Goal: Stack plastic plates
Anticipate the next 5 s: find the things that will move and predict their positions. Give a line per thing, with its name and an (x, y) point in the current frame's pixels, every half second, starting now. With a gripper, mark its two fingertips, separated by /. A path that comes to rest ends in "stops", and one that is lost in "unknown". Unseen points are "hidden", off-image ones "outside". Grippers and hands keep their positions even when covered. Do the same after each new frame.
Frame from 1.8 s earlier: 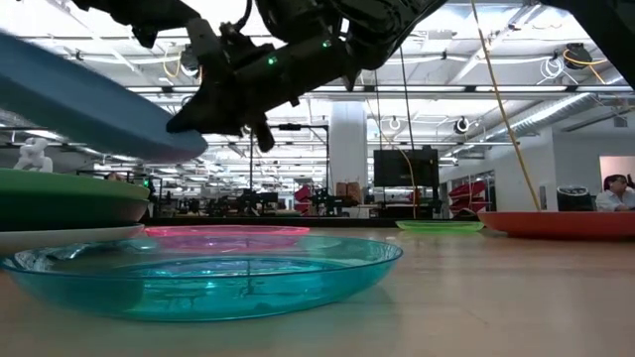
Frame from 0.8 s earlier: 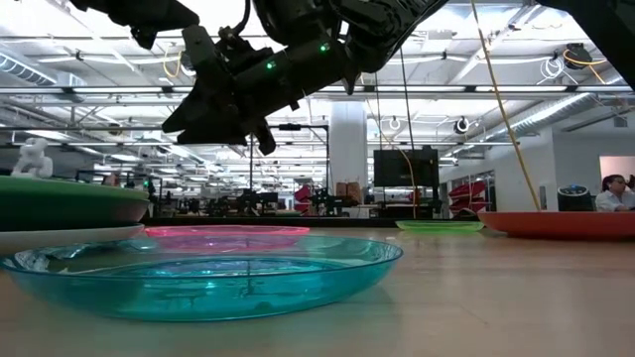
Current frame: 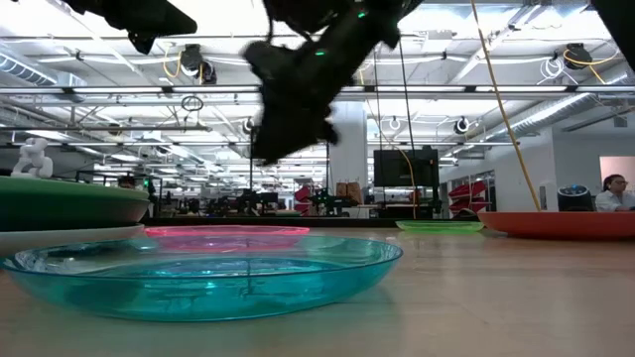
red plate: (564, 224) (562, 221) (561, 219) (560, 218) (559, 221) (558, 224) (545, 217) (506, 196) (391, 157) (283, 148) (187, 135)
robot's left gripper: (195, 26)/(195, 24) (195, 29)/(194, 26) (195, 28)/(194, 25) (195, 28)/(194, 25) (195, 29)/(194, 26) (195, 29)/(194, 26) (195, 29)/(194, 26) (195, 29)/(194, 26) (197, 21)/(197, 18) (194, 14)/(193, 11) outside
robot's right gripper: (254, 162)/(265, 168) (441, 189)/(446, 184) (513, 211)/(521, 205) (511, 219)/(519, 214) (480, 205)/(489, 203) (496, 222)/(506, 218) (499, 226)/(502, 225) (480, 182)/(480, 182) (364, 139)/(364, 139) (264, 124)/(264, 124) (191, 119)/(191, 119)

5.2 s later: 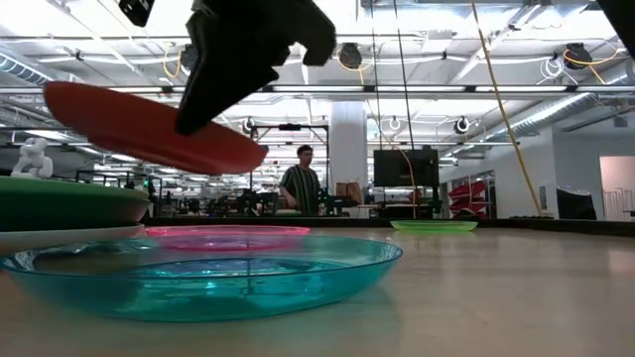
red plate: (153, 129) (79, 97) (65, 121) (61, 136) (55, 154) (46, 174) stops
robot's left gripper: outside outside outside outside outside outside outside outside (257, 15)/(257, 11) (280, 100)/(281, 97) (284, 128)/(285, 126)
robot's right gripper: (174, 128)/(174, 128) (137, 113)/(137, 113) (122, 135)/(121, 133) (121, 134)/(117, 130) (113, 126)/(106, 114) (145, 133)/(148, 120) (332, 142)/(329, 137) (367, 84)/(367, 83) outside outside outside

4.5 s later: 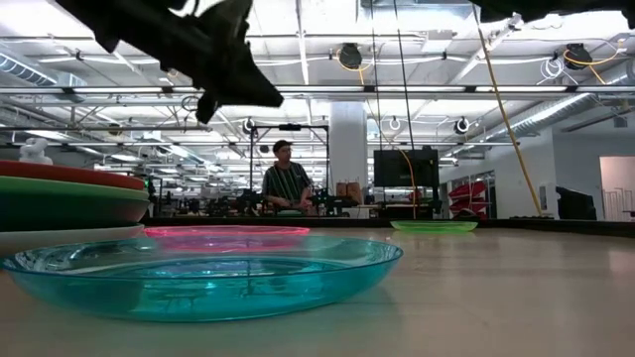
robot's left gripper: (280, 100)/(281, 97) (284, 128)/(285, 126) (278, 134)/(278, 132) (266, 183)/(267, 182) (264, 191)/(264, 191) (260, 194)/(261, 193) (260, 194)/(263, 192) (264, 204)/(265, 205) (265, 225)/(262, 226) stops

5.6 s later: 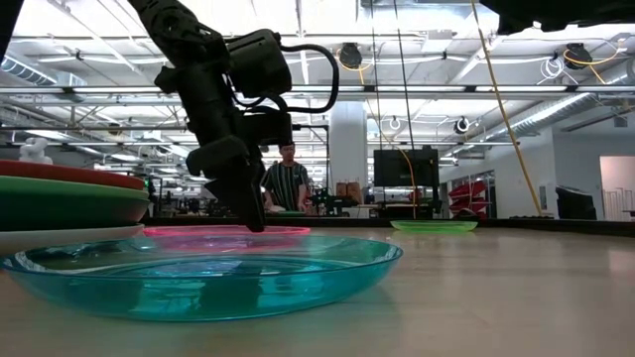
translucent pink plate: (226, 236) (228, 236) (244, 236) (267, 218) (236, 153) (178, 75) (106, 23) (59, 88) (34, 129) hidden hidden
robot's left gripper: (265, 225)/(260, 228) (264, 225)/(262, 227) (265, 224)/(265, 224) (267, 195)/(267, 195) (269, 115)/(269, 115) (196, 40)/(196, 40) outside (95, 54)/(95, 54) (72, 94)/(72, 94) (86, 97)/(81, 96) (128, 93)/(120, 93)
robot's right gripper: outside outside outside outside outside (479, 3)/(479, 4) (479, 3)/(479, 3) (479, 2)/(479, 2) (479, 2)/(479, 2) (479, 2)/(479, 2) (473, 8)/(473, 8)

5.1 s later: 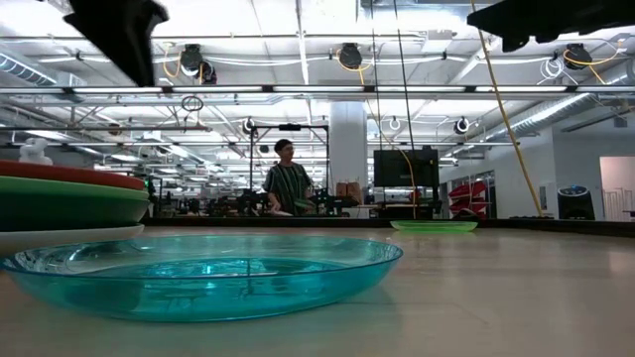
translucent green plate: (434, 227) (434, 227) (434, 227) (434, 227) (434, 227) (434, 227) (434, 227) (433, 226) (430, 223) (414, 219) (367, 203)
robot's left gripper: (151, 85)/(142, 85) (198, 52)/(191, 52) (200, 39)/(198, 37) (185, 45)/(183, 41) (172, 53)/(168, 49) stops
robot's right gripper: (468, 16)/(468, 17) (435, 55)/(435, 55) (418, 134)/(418, 134) (400, 176)/(400, 176) (396, 198)/(401, 199) (396, 203)/(410, 201) (401, 232)/(413, 227) (400, 236)/(409, 232) (400, 235)/(403, 234) (399, 229)/(399, 229) (354, 197)/(354, 197)

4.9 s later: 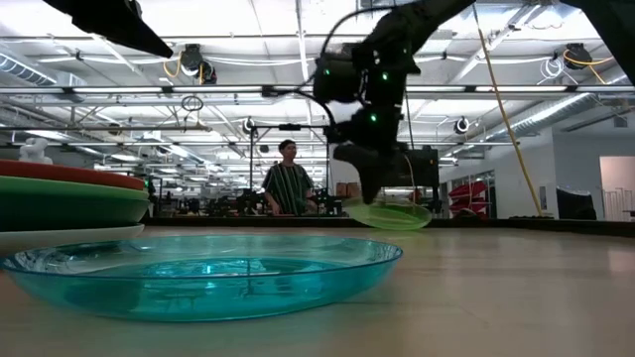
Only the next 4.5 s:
translucent green plate: (388, 213) (309, 174) (226, 119) (143, 98) (69, 112) (63, 121) (51, 155) hidden hidden hidden
robot's left gripper: (172, 53)/(168, 50) (174, 49)/(170, 45) (181, 35)/(177, 31) outside outside outside stops
robot's right gripper: (367, 206)/(367, 206) (302, 163)/(302, 163) (233, 94)/(233, 94) (139, 65)/(139, 65) (62, 85)/(62, 85) (69, 92)/(70, 92) (77, 101)/(84, 98) (70, 93)/(88, 95) (94, 75)/(110, 77) (234, 50)/(236, 56)

